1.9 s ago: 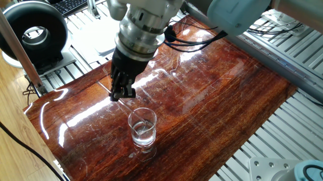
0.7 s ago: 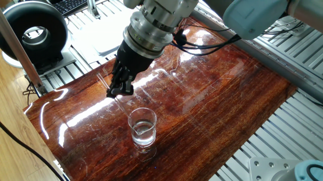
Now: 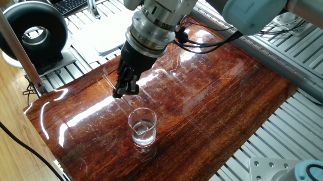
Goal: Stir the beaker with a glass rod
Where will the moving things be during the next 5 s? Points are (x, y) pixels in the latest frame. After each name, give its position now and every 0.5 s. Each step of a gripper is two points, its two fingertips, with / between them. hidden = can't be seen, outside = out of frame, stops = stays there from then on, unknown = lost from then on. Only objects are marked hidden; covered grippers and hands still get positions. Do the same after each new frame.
glass stirring rod: (126, 102) (120, 104) (128, 99) (126, 104) (121, 103) (125, 100) (125, 102) (126, 102) (128, 101) (125, 102) (129, 97)
gripper: (117, 95)/(117, 94) (111, 95)/(111, 95) (121, 90)/(121, 90) (120, 95)/(120, 94) (113, 94)/(113, 93) (118, 91)/(118, 91) (121, 96)/(121, 96) (118, 92)/(118, 92) (123, 93)/(123, 93) (117, 93)/(117, 93) (120, 88)/(120, 87)

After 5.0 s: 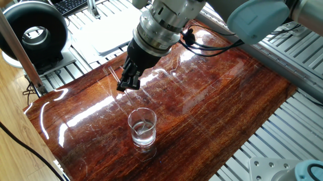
glass beaker with clear liquid: (143, 127) (146, 126) (150, 125) (151, 125) (150, 124) (152, 123) (153, 122) stops
gripper: (120, 88)/(120, 88) (126, 92)/(126, 92) (126, 94)/(126, 93) (124, 93)/(124, 93) (121, 93)/(121, 92) (121, 91)/(121, 90) (123, 91)/(123, 89) (125, 92)/(125, 89) stops

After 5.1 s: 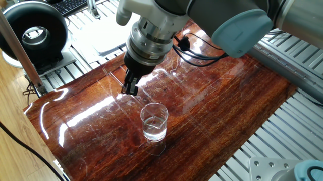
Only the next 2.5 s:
gripper: (124, 93)/(125, 88) (123, 96)/(125, 88) (129, 95)/(130, 87) (163, 85)/(163, 84) (176, 79)/(177, 78) (178, 81)/(178, 81)

